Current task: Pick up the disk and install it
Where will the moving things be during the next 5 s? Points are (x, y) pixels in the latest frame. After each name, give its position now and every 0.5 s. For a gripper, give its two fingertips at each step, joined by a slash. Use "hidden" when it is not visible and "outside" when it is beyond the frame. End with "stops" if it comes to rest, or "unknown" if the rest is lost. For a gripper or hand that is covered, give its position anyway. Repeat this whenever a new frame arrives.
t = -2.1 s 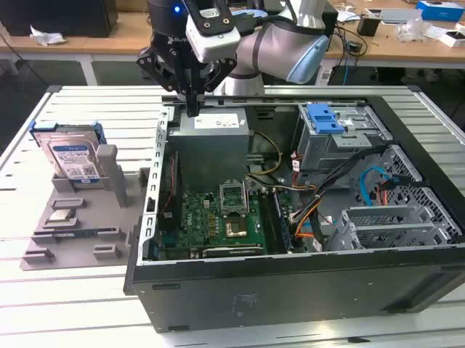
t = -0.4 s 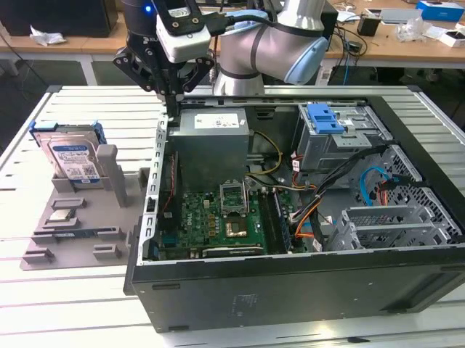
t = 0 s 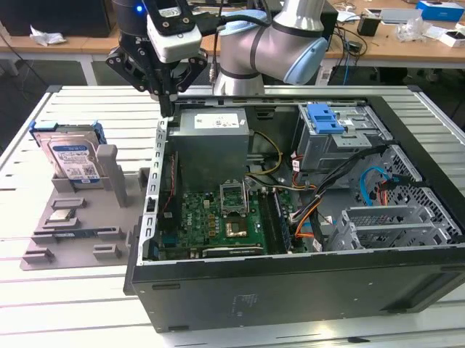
black two-finger gripper: (164, 117)/(170, 116) (160, 117)/(166, 116) (154, 117)/(159, 116) (145, 117)/(151, 116) (138, 117)/(143, 116) (131, 117)/(137, 116) (120, 117)/(125, 116) (111, 117)/(117, 116) (103, 117)/(109, 116) (91, 117)/(97, 116) (81, 117)/(86, 116)

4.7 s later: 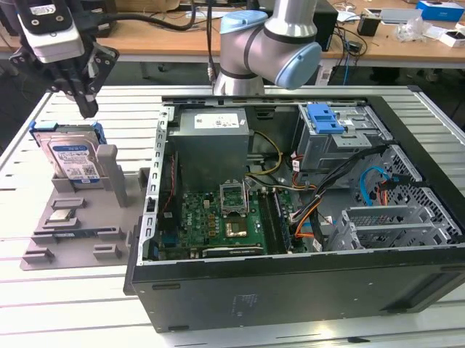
black two-finger gripper: (86, 117)/(92, 116) (77, 117)/(82, 117) (67, 117)/(73, 117) (59, 117)/(65, 117) (48, 118)/(54, 117) (38, 118)/(44, 117) (28, 118)/(33, 117) (23, 119)/(29, 117) (19, 119)/(25, 117) (16, 119)/(22, 118) (14, 120)/(19, 118)

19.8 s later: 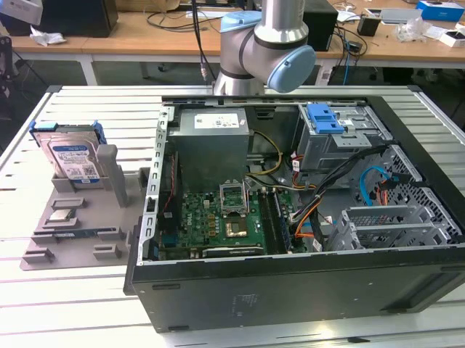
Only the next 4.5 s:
black two-finger gripper: (9, 120)/(12, 116) (9, 120)/(12, 116) (9, 120)/(12, 116) (9, 120)/(12, 116) (9, 120)/(12, 116) (7, 123)/(15, 112) (6, 127)/(19, 108) (10, 128)/(24, 106) (14, 129)/(29, 104) (18, 130)/(35, 102)

